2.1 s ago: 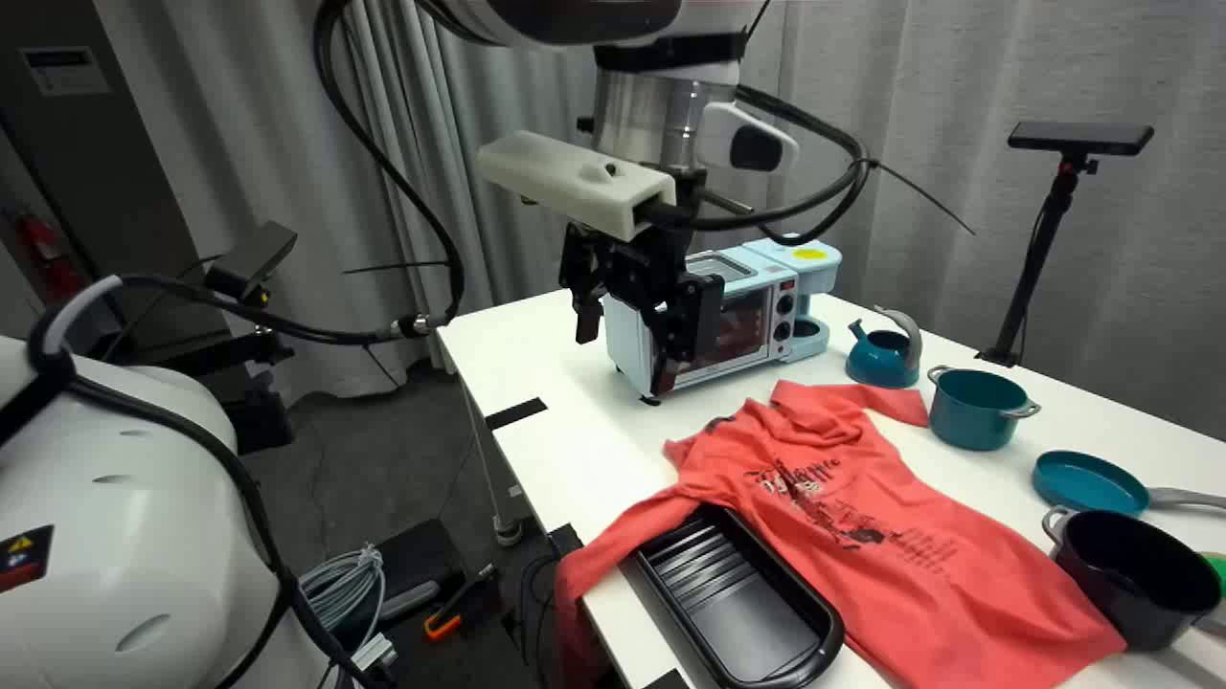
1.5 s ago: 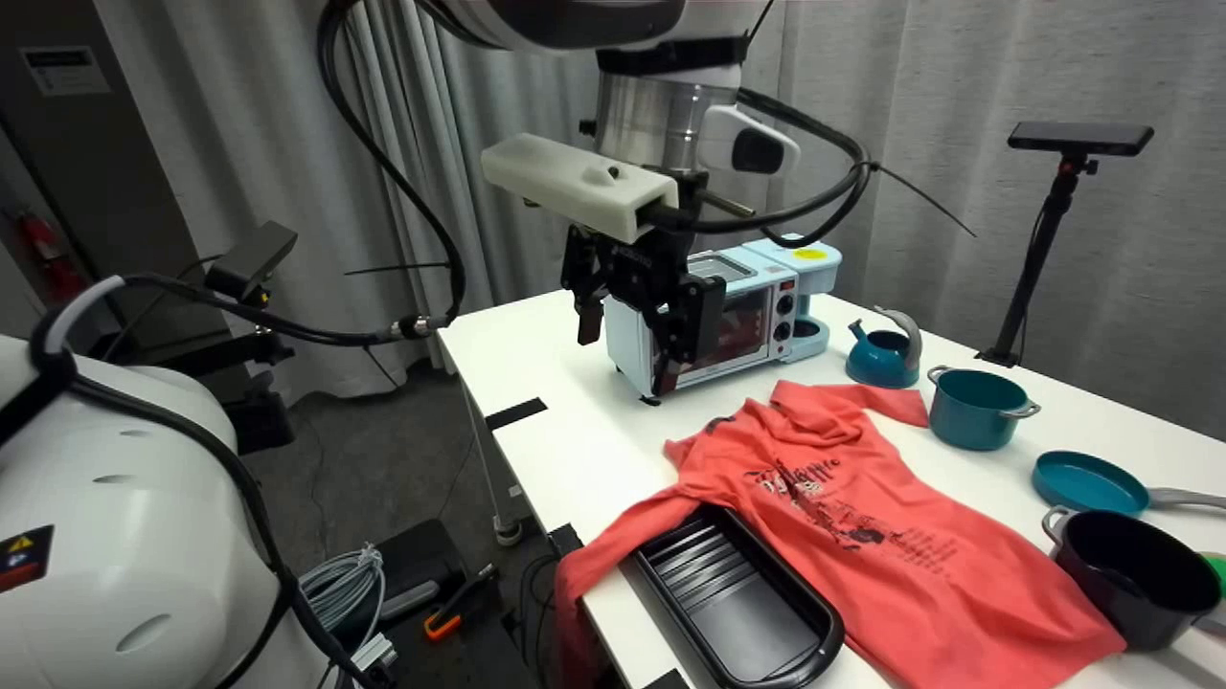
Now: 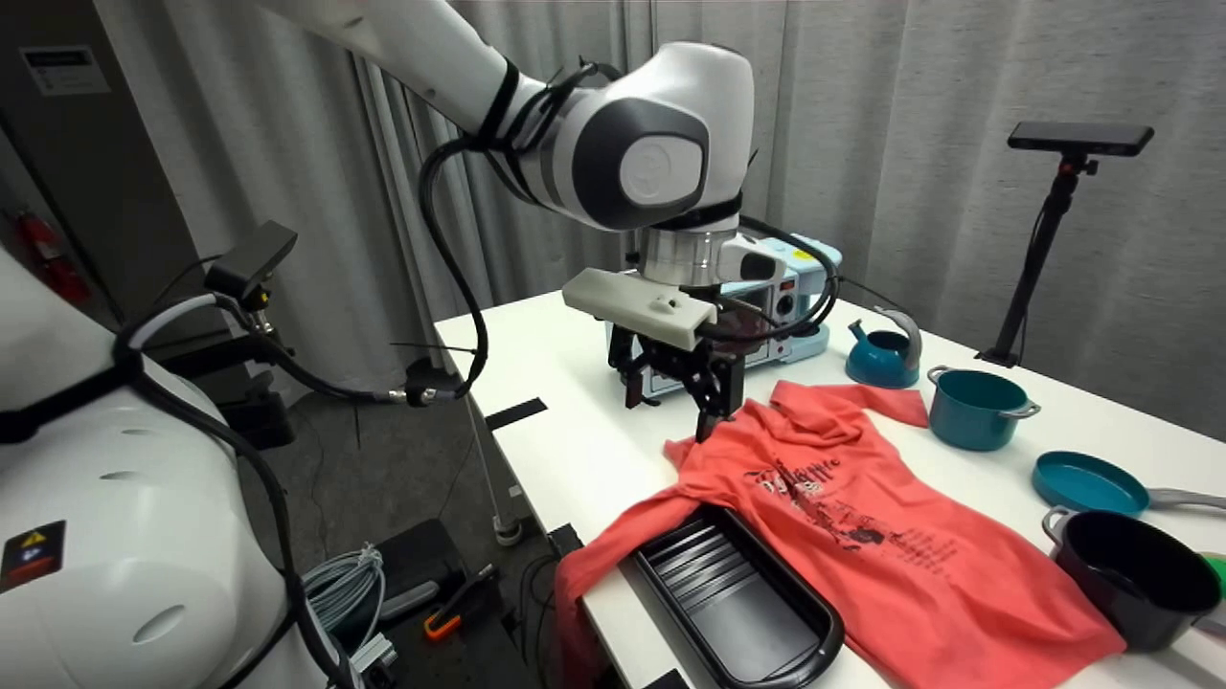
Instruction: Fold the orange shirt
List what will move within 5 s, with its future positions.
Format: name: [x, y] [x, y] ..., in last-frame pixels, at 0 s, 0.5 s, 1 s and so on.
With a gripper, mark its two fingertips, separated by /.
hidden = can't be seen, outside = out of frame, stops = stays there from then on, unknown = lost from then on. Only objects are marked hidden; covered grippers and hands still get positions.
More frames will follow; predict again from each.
gripper: [702, 438]/[637, 407] [659, 501]/[600, 469] [629, 552]/[572, 517] [610, 571]/[568, 546] [603, 554]/[595, 549] [626, 492]/[624, 491] [749, 398]/[746, 396] [828, 399]/[790, 381] [765, 431]/[707, 398] [694, 490]/[639, 456] [677, 541]/[622, 505]

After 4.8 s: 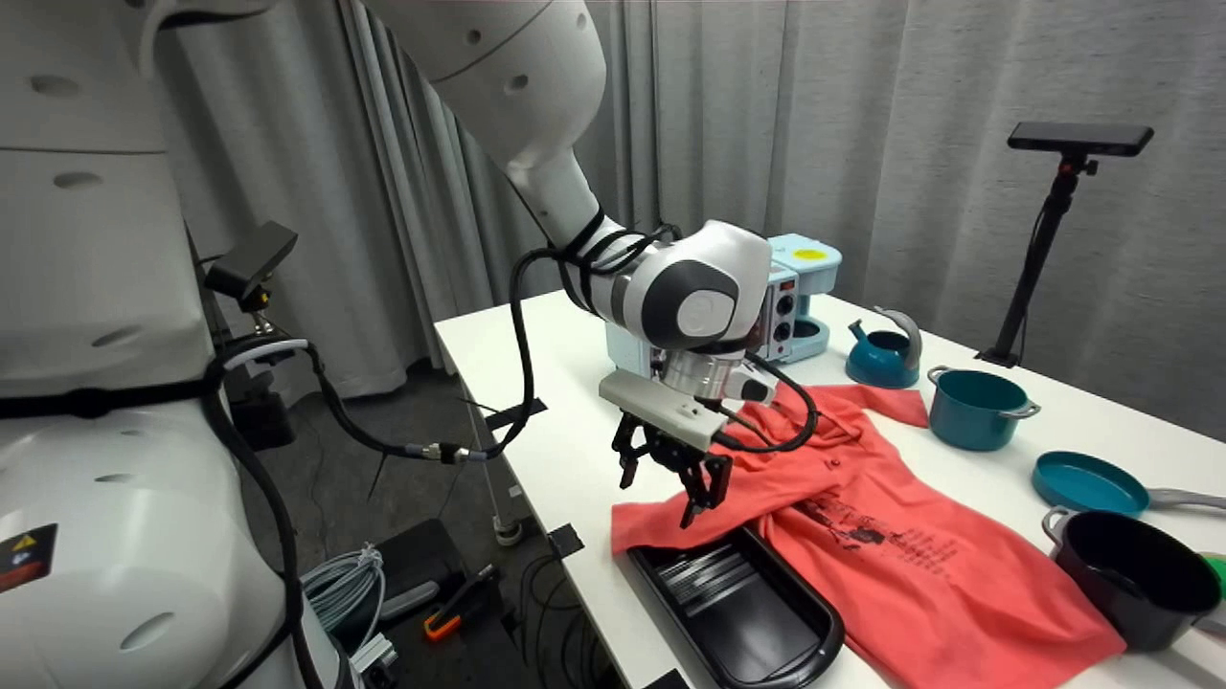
gripper: [684, 522]/[628, 487] [665, 559]/[618, 528] [645, 549]/[628, 538] [646, 545]/[629, 535] [684, 538]/[631, 513] [689, 518]/[627, 495] [660, 496]/[599, 484] [639, 498]/[579, 491] [649, 510]/[591, 504] [648, 518]/[620, 514] [654, 506]/[649, 505]

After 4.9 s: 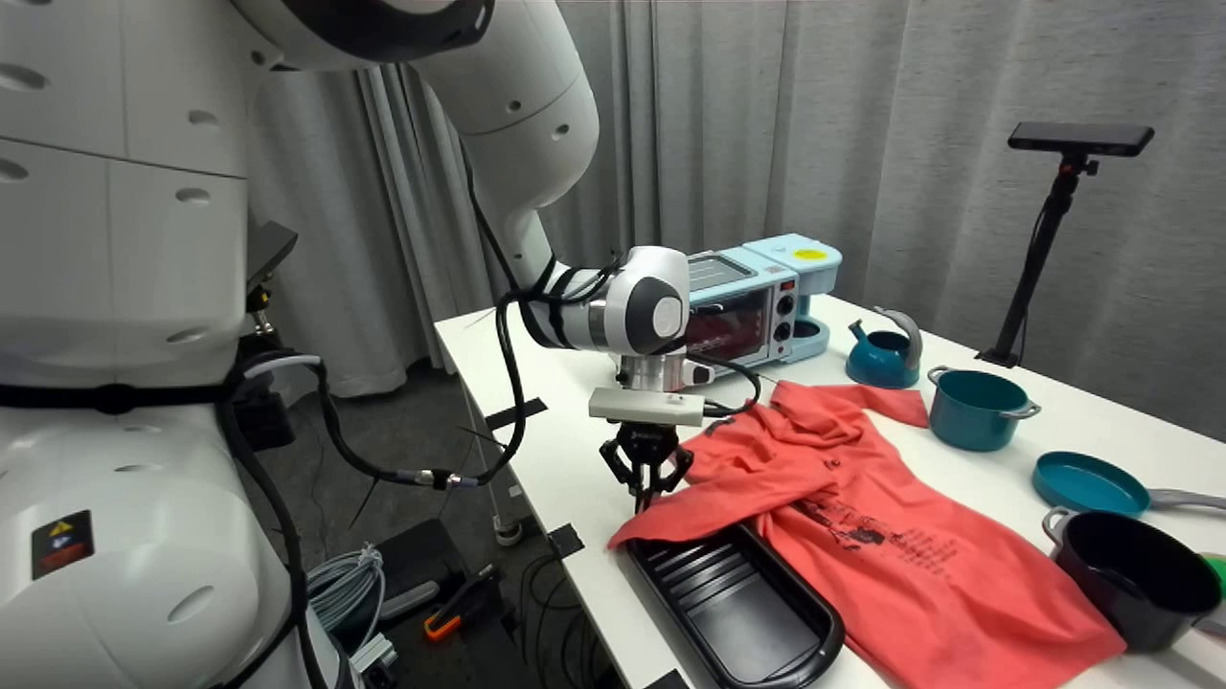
gripper: [647, 510]/[642, 509] [749, 433]/[744, 433] [844, 373]/[839, 373] [919, 374]/[878, 371] [930, 374]/[867, 368] [932, 373]/[862, 367] [895, 336]/[830, 328] [874, 343]/[820, 333] [872, 373]/[824, 361] [880, 388]/[832, 375] [872, 400]/[837, 391]

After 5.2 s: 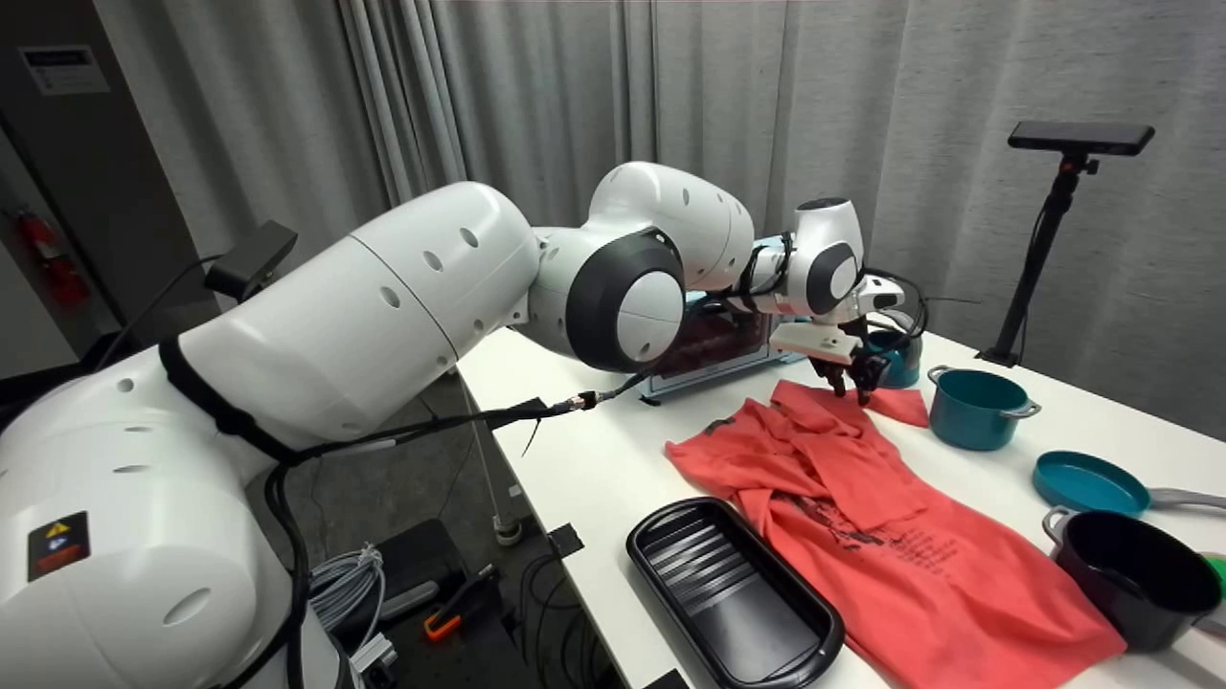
gripper: [866, 403]/[842, 396] [853, 402]/[852, 402] [857, 397]/[856, 397] [883, 346]/[882, 346] [877, 366]/[875, 366] [823, 440]/[821, 439] [811, 494]/[787, 484] [909, 451]/[845, 427] [955, 503]/[888, 463] [1022, 594]/[951, 536] [1025, 658]/[956, 591]

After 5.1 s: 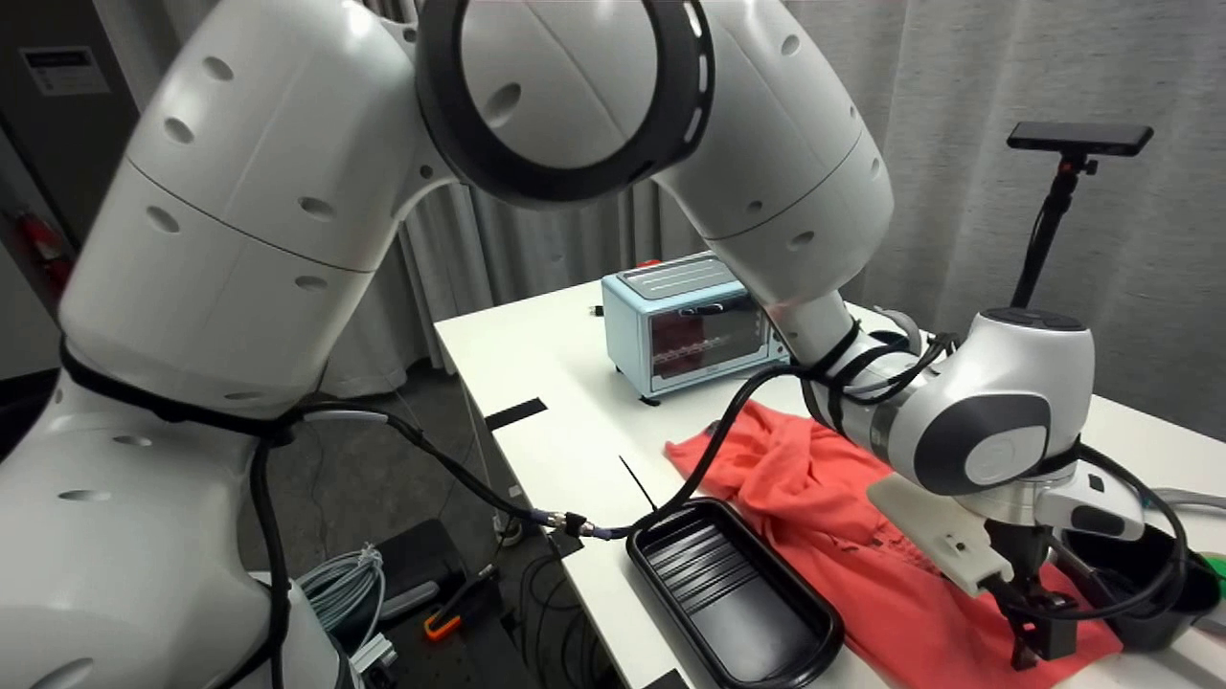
orange shirt: [896, 544] [888, 540] [874, 529] [850, 494] [796, 448] [773, 455] stops
gripper: [1018, 663]/[950, 596] [987, 641]/[948, 603] [974, 563]/[966, 556] [930, 433]/[921, 428] [782, 343]/[775, 340] [729, 339]/[701, 330] [772, 336]/[718, 321] [798, 331]/[734, 323] [802, 339]/[740, 328] [824, 388]/[769, 369] [853, 429]/[799, 407]

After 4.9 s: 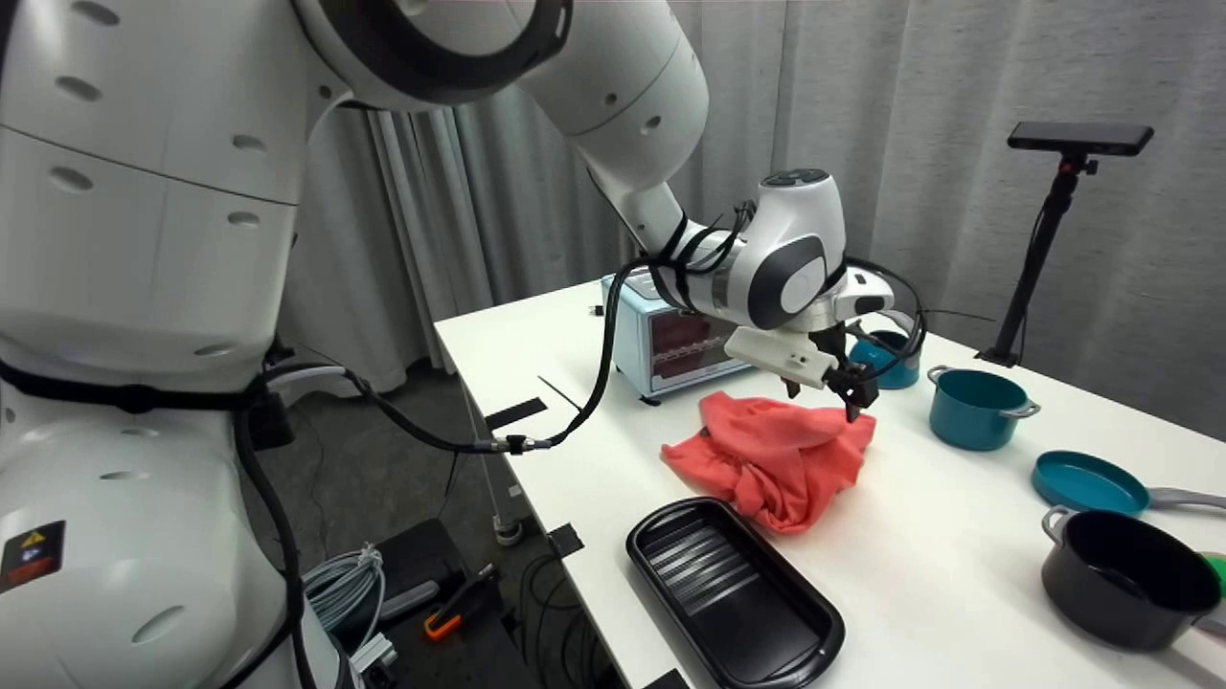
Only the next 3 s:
gripper: [850, 417]/[796, 396] [844, 448]/[805, 430] [849, 433]/[811, 418] [827, 435]/[804, 426] [794, 436]/[793, 436] [715, 446]/[714, 446] [689, 458]/[671, 453]

